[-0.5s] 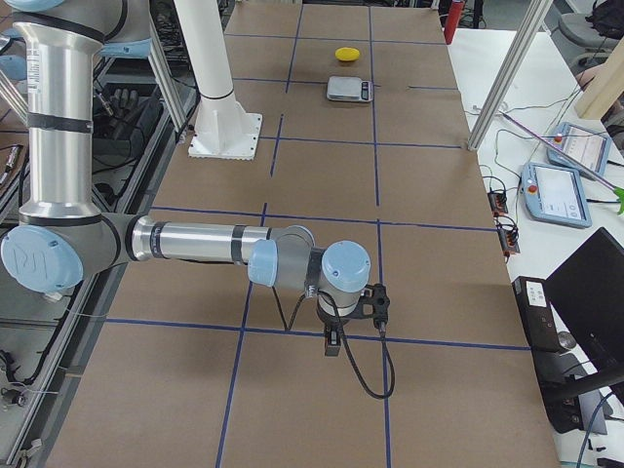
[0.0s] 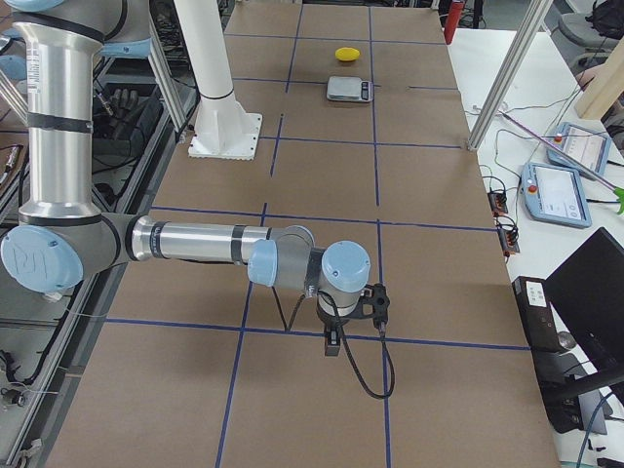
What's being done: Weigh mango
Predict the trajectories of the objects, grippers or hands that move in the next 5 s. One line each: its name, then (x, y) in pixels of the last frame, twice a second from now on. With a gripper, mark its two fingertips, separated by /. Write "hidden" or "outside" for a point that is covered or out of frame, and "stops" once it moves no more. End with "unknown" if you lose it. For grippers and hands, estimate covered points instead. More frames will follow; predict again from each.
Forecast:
yellow mango: (347, 55) (347, 55) (347, 55) (347, 55) (347, 55) (348, 56) (351, 58) (353, 61) (350, 71) (346, 78) (346, 80)
right gripper: outside outside outside outside outside (347, 57)/(347, 50) (351, 61)/(350, 54) (356, 65)/(353, 58) (352, 77)/(349, 69) (348, 85)/(345, 76) (348, 87)/(345, 79)

